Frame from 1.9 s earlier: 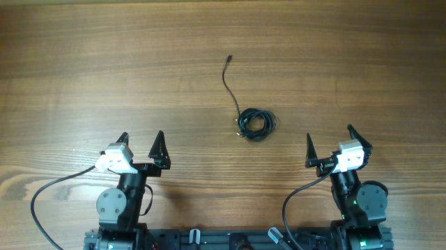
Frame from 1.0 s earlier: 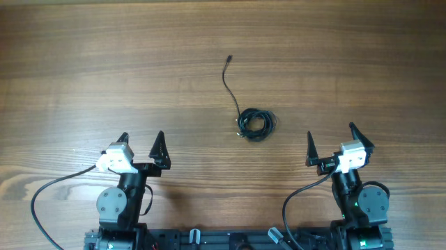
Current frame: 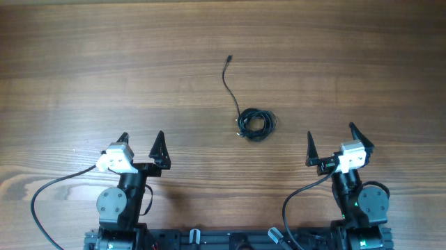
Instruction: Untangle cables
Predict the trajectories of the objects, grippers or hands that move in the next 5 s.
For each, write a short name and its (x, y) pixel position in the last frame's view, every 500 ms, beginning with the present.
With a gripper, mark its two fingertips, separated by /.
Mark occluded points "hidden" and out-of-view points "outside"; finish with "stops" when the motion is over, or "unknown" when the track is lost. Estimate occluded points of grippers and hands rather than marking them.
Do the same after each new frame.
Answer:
robot's left gripper: (127, 133)/(160, 132) (127, 133)/(160, 132) (127, 133)/(160, 132) (127, 133)/(160, 132) (130, 133)/(163, 133) (133, 117)/(166, 117) (151, 115)/(181, 114) (173, 121)/(198, 126) (180, 115)/(200, 118) (192, 119)/(215, 117) (202, 100)/(233, 94)

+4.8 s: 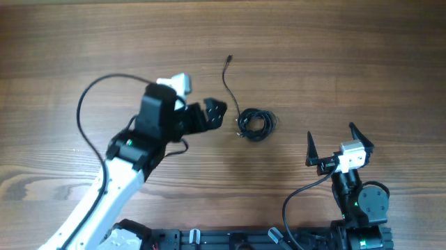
tangled black cables: (253, 119) (253, 119) (253, 119) (253, 119) (253, 119) (252, 118) (248, 116) (245, 113) (236, 109) (226, 116) (223, 123)
robot's left gripper: (196, 111)/(225, 106) (209, 104)/(240, 99) (208, 108)/(239, 103) (223, 102)/(255, 102) (237, 91)/(260, 107) (245, 105)/(260, 118) (248, 110)/(258, 119) (244, 112)/(245, 113) (215, 108)/(216, 108) (218, 122)/(218, 120) (201, 130)/(224, 116)

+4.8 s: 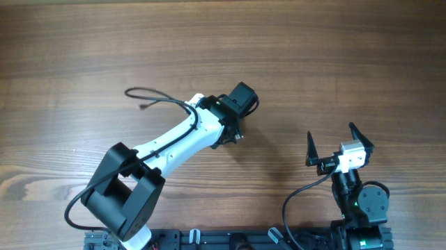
tangled black cables: (224, 124) (223, 122) (222, 121) (221, 120) (222, 122) (212, 111) (206, 116) (214, 122) (218, 123) (227, 129) (237, 134)
robot's left gripper: (211, 134)/(222, 123) (194, 106)/(209, 98) (207, 111)/(227, 109) (211, 112)/(220, 112) (214, 114)/(215, 114) (202, 108)/(202, 108) (192, 109)/(192, 109) (202, 120)/(203, 119) (210, 115)/(210, 114) (227, 119)/(227, 119) (232, 127)/(232, 127)
robot's right gripper: (309, 132)/(349, 124) (309, 132)/(349, 124) (309, 132)/(349, 124) (309, 132)/(349, 124) (309, 132)/(349, 124) (309, 132)/(348, 124) (320, 125)/(325, 133) (346, 119)/(321, 132) (299, 126)/(307, 140) (265, 137)/(269, 150) (250, 134)/(254, 146)

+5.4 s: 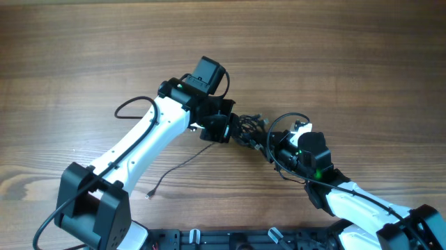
tangled black cables: (243, 133) (240, 128) (240, 117) (244, 125) (248, 133) (254, 138) (260, 140) (262, 140) (254, 135) (243, 128) (239, 126)
robot's left gripper: (241, 133)/(241, 133) (225, 94)/(225, 93) (213, 85)/(213, 85) (203, 113)/(216, 107) (210, 131)/(235, 125) (217, 140)/(237, 131) (233, 157)/(251, 148) (240, 152)/(247, 147) (243, 151)/(243, 151) (228, 115)/(228, 115) (238, 115)/(239, 115)
robot's right gripper: (254, 135)/(254, 136) (254, 136)/(254, 137) (257, 130)/(257, 130) (266, 141)/(273, 150) (260, 131)/(275, 148) (269, 130)/(282, 147) (280, 139)/(294, 160) (281, 143)/(296, 164) (278, 150)/(293, 171) (263, 140)/(277, 147) (258, 139)/(270, 146)

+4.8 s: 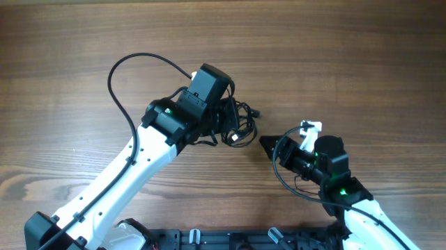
tangled black cables: (237, 124) (241, 130) (245, 135) (246, 135) (241, 127) (243, 122) (250, 122) (249, 124) (244, 127) (257, 128) (254, 127)
robot's left gripper: (234, 117)/(234, 117) (248, 118)/(248, 118) (234, 148)/(234, 148) (200, 134)/(200, 134) (223, 102)/(223, 101) (249, 115)/(249, 115) (245, 108)/(245, 108) (246, 109)/(246, 109) (241, 106)/(242, 106) (252, 115)/(252, 115) (243, 124)/(243, 124)
robot's right gripper: (261, 139)/(274, 146) (259, 141)/(263, 143) (271, 132)/(271, 132) (293, 130)/(294, 130) (285, 130)/(295, 145) (275, 133)/(285, 137) (266, 139)/(278, 140) (267, 136)/(279, 137) (267, 136)/(279, 137) (280, 131)/(280, 132) (292, 132)/(297, 137)

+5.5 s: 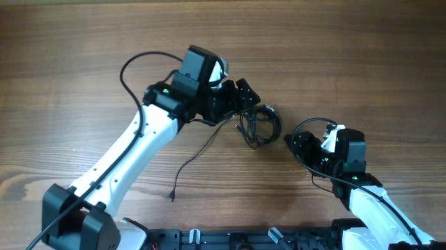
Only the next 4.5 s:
tangled black cables: (254, 129) (254, 129) (256, 130) (253, 129) (248, 125) (245, 120) (258, 123) (275, 128) (256, 112) (232, 106)
robot's left gripper: (235, 113)/(259, 101) (246, 127)/(258, 116) (242, 120)/(252, 111) (243, 125)/(243, 125) (245, 101)/(245, 101) (242, 111)/(242, 111) (262, 117)/(262, 117) (271, 122)/(271, 122) (229, 91)/(229, 91) (220, 83)/(221, 82)
robot's right gripper: (286, 138)/(299, 152) (286, 137)/(300, 154) (286, 137)/(301, 154) (286, 136)/(302, 154) (273, 128)/(283, 131) (270, 138)/(276, 132) (273, 129)/(282, 127) (288, 129)/(301, 143) (297, 128)/(310, 146) (286, 131)/(303, 146)

